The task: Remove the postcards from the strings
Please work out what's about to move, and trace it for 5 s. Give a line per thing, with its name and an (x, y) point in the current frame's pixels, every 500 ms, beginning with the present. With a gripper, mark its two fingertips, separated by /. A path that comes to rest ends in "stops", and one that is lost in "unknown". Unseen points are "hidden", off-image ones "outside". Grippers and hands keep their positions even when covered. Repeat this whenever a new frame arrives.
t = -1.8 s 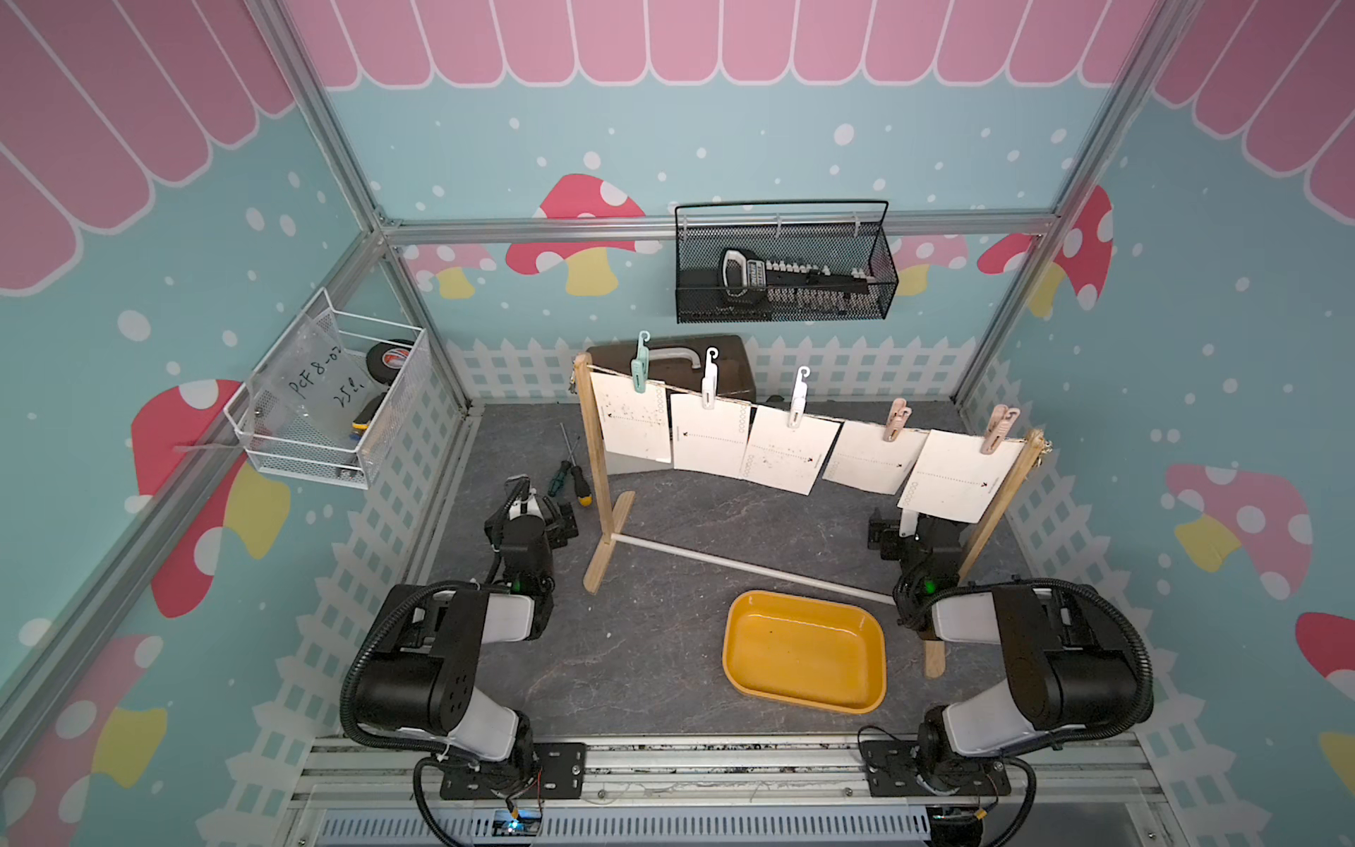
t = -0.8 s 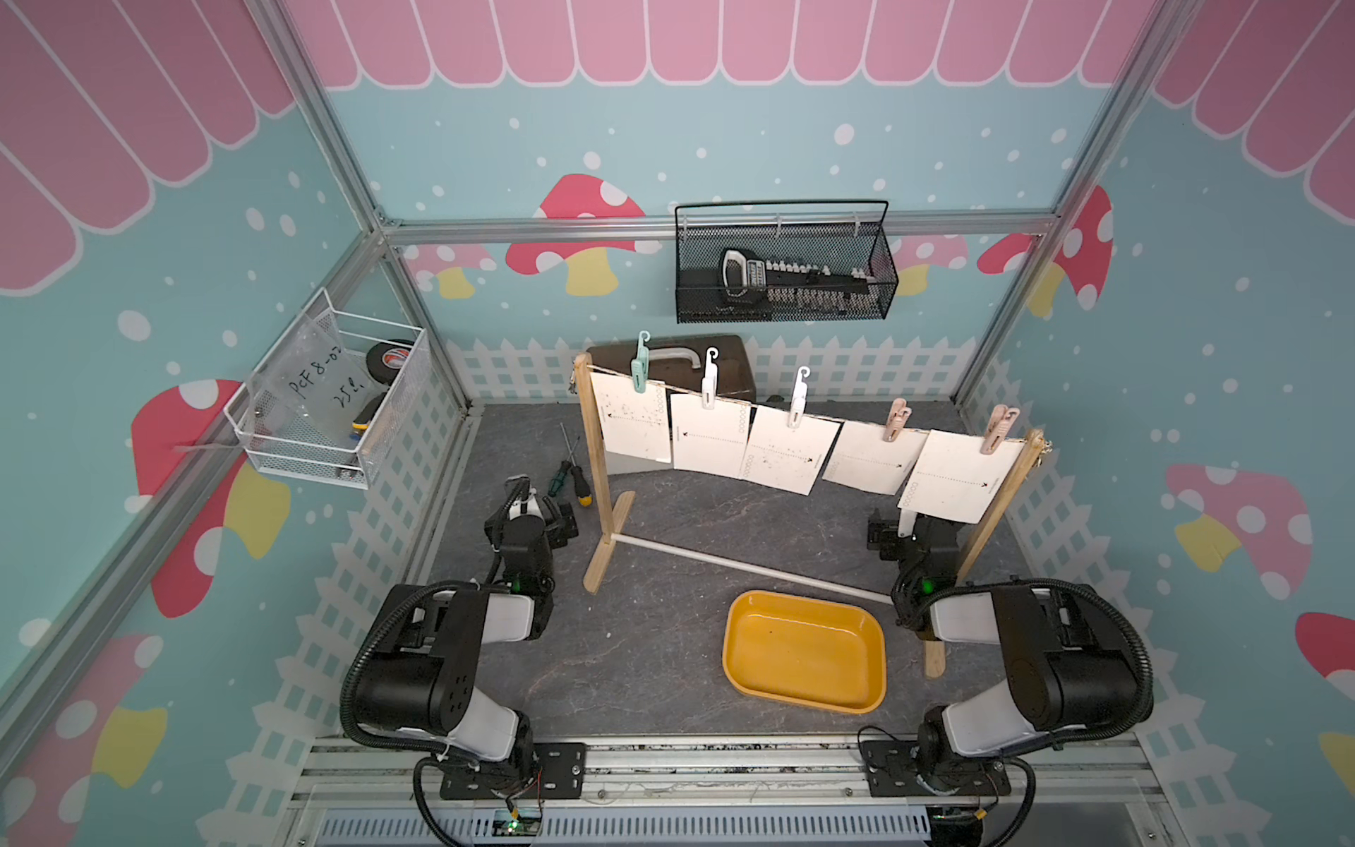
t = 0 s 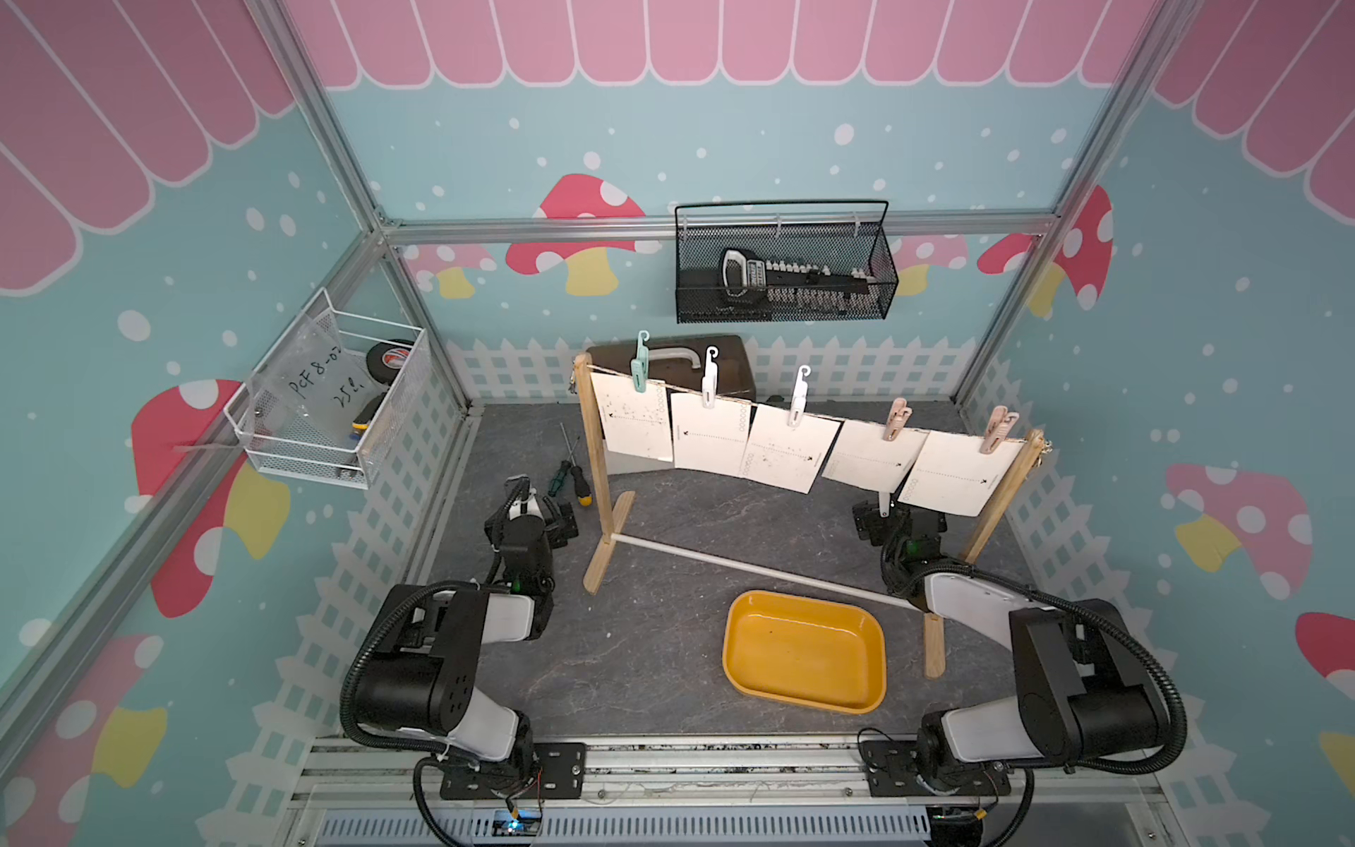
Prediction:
robot's left gripper: (506, 508)/(559, 496) (506, 508)/(559, 496) (506, 508)/(559, 496) (492, 504)/(547, 488) (431, 497)/(485, 461) (453, 472)/(506, 455) (555, 423)/(605, 445) (696, 456)/(729, 503) (734, 454)/(762, 494) (743, 450)/(768, 483) (751, 454)/(771, 480)
robot's right gripper: (867, 502)/(921, 495) (847, 506)/(895, 487) (798, 516)/(830, 482) (746, 545)/(762, 505) (721, 538)/(747, 488) (706, 552)/(736, 482) (736, 542)/(773, 460) (770, 459)/(815, 395) (779, 409)/(822, 358) (792, 397)/(832, 354) (777, 404)/(810, 365)

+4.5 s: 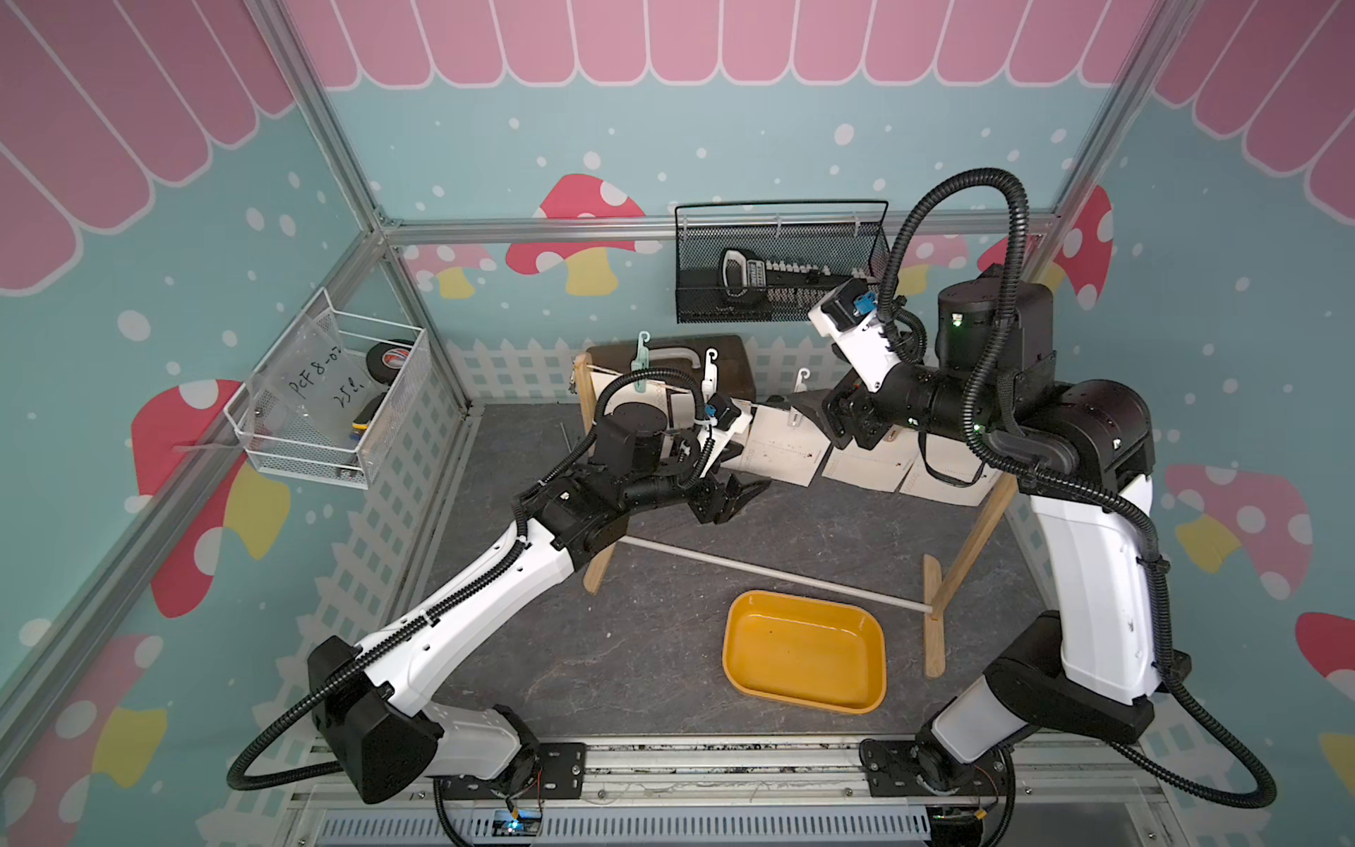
robot's left gripper: (743, 450)/(768, 483) (751, 454)/(771, 480) (745, 437)/(770, 468) (742, 436)/(769, 467) (801, 477)/(822, 522) (827, 460)/(851, 500) (835, 443)/(860, 482) (842, 451)/(855, 473) (846, 455)/(851, 464) (847, 456)/(849, 460) (843, 452)/(844, 454)
robot's right gripper: (792, 397)/(832, 354) (777, 404)/(810, 365) (777, 406)/(811, 366) (795, 406)/(833, 363) (844, 414)/(893, 368) (878, 407)/(937, 365) (876, 425)/(929, 385) (864, 422)/(911, 384) (877, 414)/(928, 380) (890, 421)/(943, 387) (860, 419)/(899, 389)

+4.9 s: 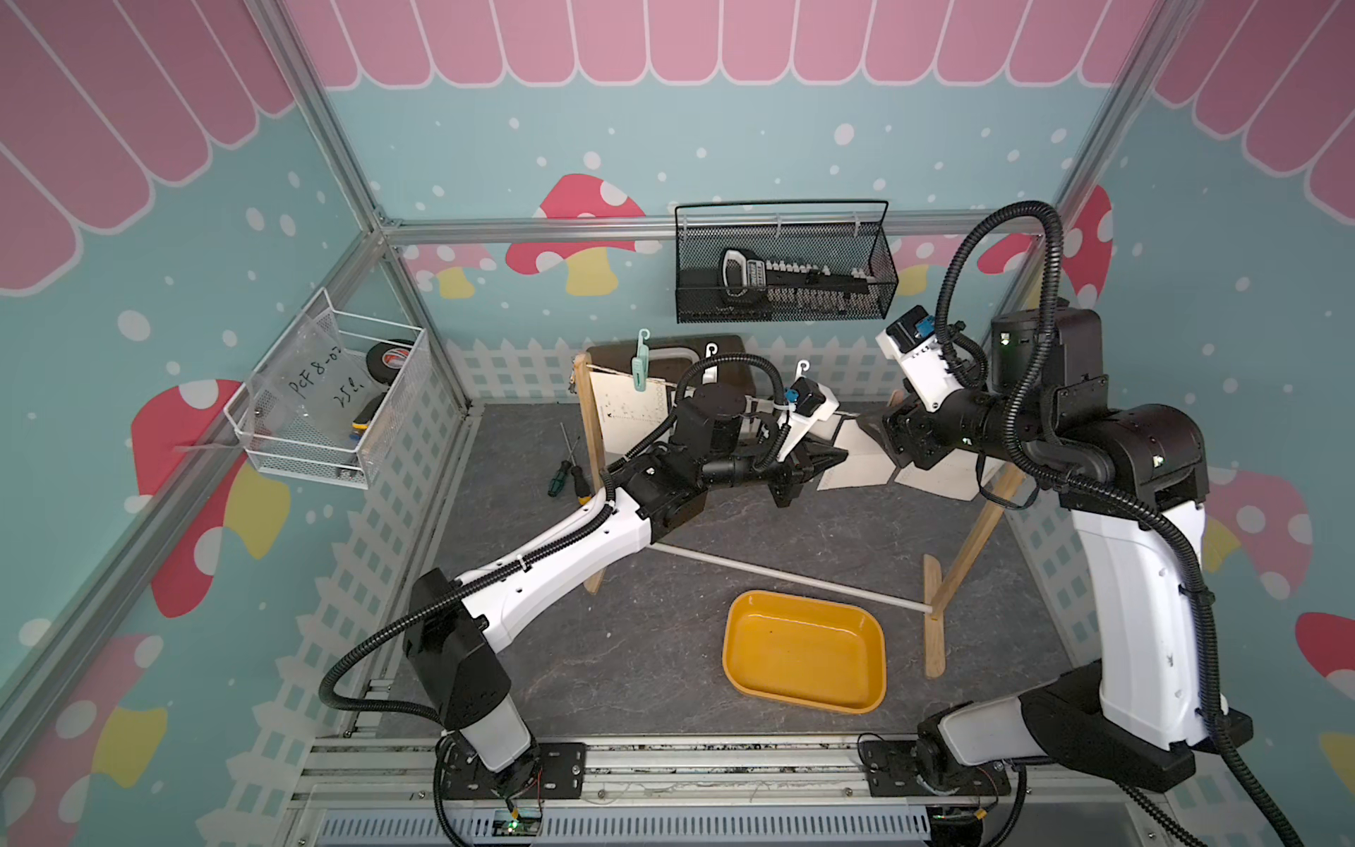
white postcard: (860, 453) (860, 452) (860, 451) (861, 452) (862, 452) (864, 453) (864, 453) (865, 456) (860, 473) (847, 498) (809, 527)
robot's left gripper: (844, 453)/(845, 455) (842, 451)/(843, 453) (843, 451)/(844, 453) (843, 452)/(845, 454) (844, 453)/(845, 454) (844, 453)/(845, 455) (845, 454)/(845, 455) (845, 455)/(846, 456) (847, 474)/(848, 475) (831, 505)/(832, 506) (784, 540)/(785, 542)
robot's right gripper: (861, 419)/(904, 388) (866, 413)/(886, 396) (866, 407)/(881, 394) (850, 417)/(870, 394) (851, 413)/(868, 390) (840, 407)/(853, 386) (840, 402)/(848, 386) (839, 398)/(845, 387) (841, 397)/(846, 387) (841, 397)/(853, 376) (899, 385)/(929, 356)

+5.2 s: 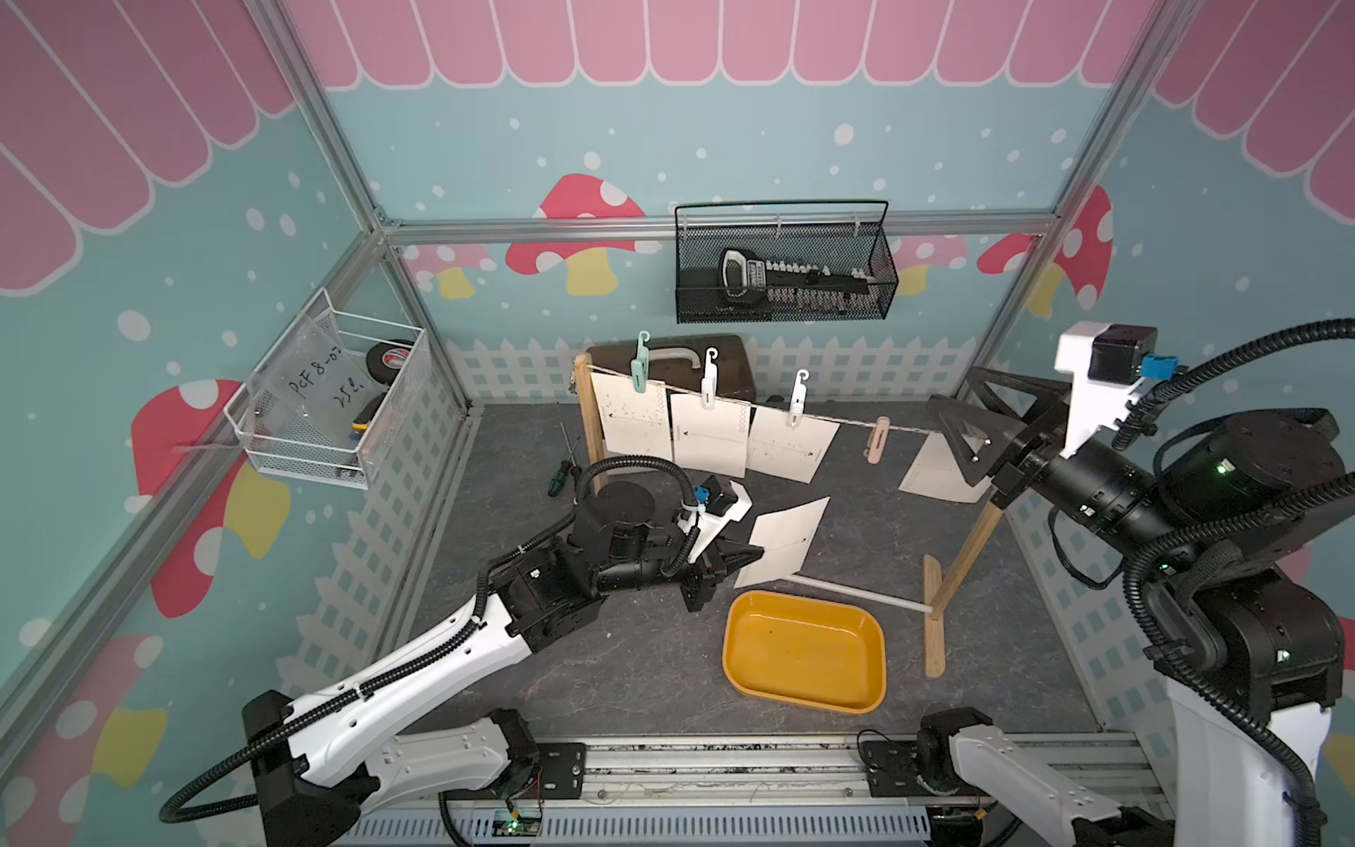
white postcard: (781, 542) (753, 557) (710, 573) (660, 634) (653, 644) stops
robot's left gripper: (760, 551)/(761, 553) (746, 547)/(747, 549) (697, 572)/(699, 573) (651, 632)/(652, 632) (627, 639)/(646, 628) (620, 548)/(648, 542) (724, 483)/(747, 514) (758, 473)/(782, 503) (752, 464)/(779, 492) (653, 457)/(683, 468) (655, 446)/(680, 457)
robot's right gripper: (929, 397)/(963, 375) (864, 517)/(886, 494) (846, 541)/(865, 518) (838, 561)/(856, 535) (839, 563)/(859, 535) (854, 542)/(871, 506) (845, 396)/(863, 367) (820, 385)/(844, 354) (812, 391)/(840, 360) (753, 377)/(781, 332) (708, 382)/(736, 339)

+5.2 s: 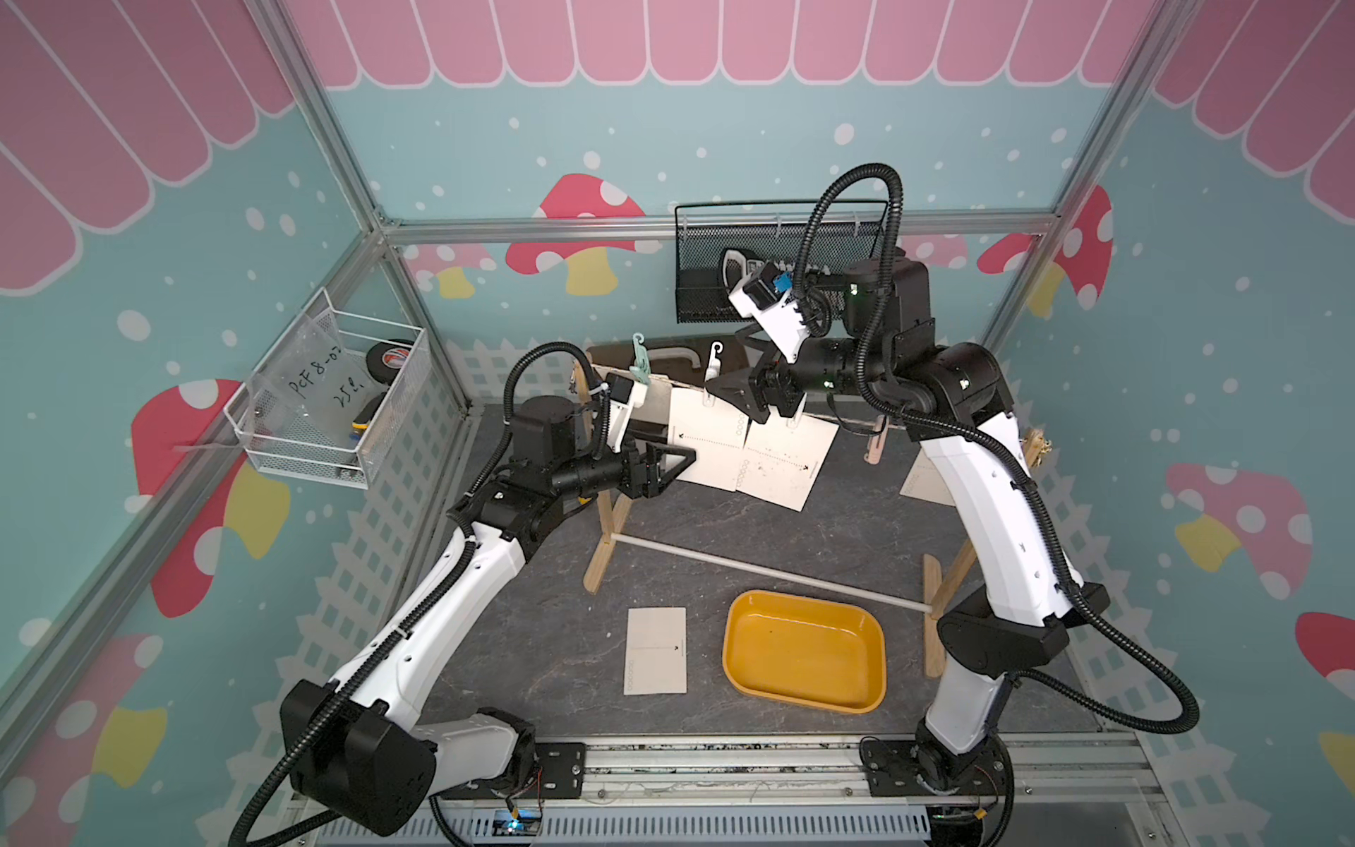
robot's left gripper: (669, 444)/(694, 456) (684, 443)/(696, 451) (689, 444)/(693, 447) (694, 444)/(694, 445) (694, 444)/(695, 445) (694, 444)/(695, 444) (694, 443)/(694, 444) (694, 443)/(694, 444) (694, 443)/(695, 443) (696, 444)/(696, 444) (692, 459)/(693, 460)
robot's right gripper: (708, 385)/(737, 341) (711, 378)/(742, 333) (698, 386)/(726, 344) (690, 392)/(717, 353) (689, 393)/(716, 357) (682, 375)/(713, 345) (672, 377)/(697, 353) (675, 376)/(686, 360) stops

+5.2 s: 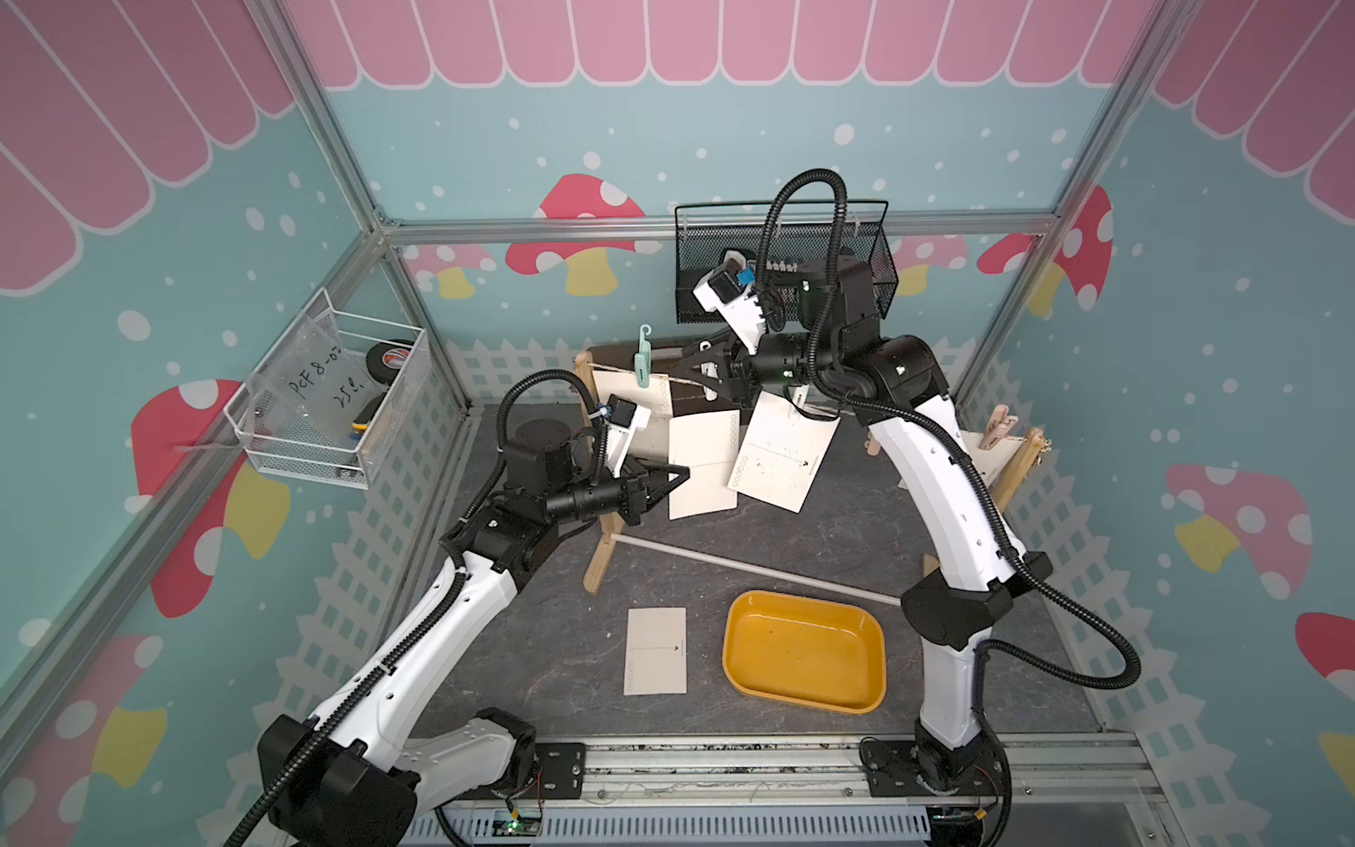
white postcard: (703, 464) (700, 469) (697, 474) (695, 476) (694, 476) (694, 476) (694, 476) (693, 480) (677, 505) (654, 554) (650, 582)
white clothespin: (707, 371) (714, 359) (714, 345) (709, 351) (707, 367) (713, 367) (720, 347) (733, 337) (759, 393) (770, 524) (766, 601)
robot's left gripper: (687, 472)/(688, 473) (685, 479)/(685, 480) (680, 484)/(681, 485) (677, 487)/(678, 488) (676, 488)/(677, 488) (676, 488)/(677, 489) (676, 488)/(677, 489) (676, 488)/(677, 488) (665, 511)/(666, 511) (637, 562)/(638, 562) (636, 605)/(638, 605)
robot's right gripper: (678, 367)/(683, 358) (684, 347)/(690, 338) (684, 331)/(691, 322) (682, 337)/(690, 328) (677, 358)/(685, 350) (682, 339)/(689, 330) (684, 319)/(692, 309) (699, 298)/(708, 287) (728, 370)/(736, 358) (732, 535)/(737, 523) (753, 619)/(759, 611)

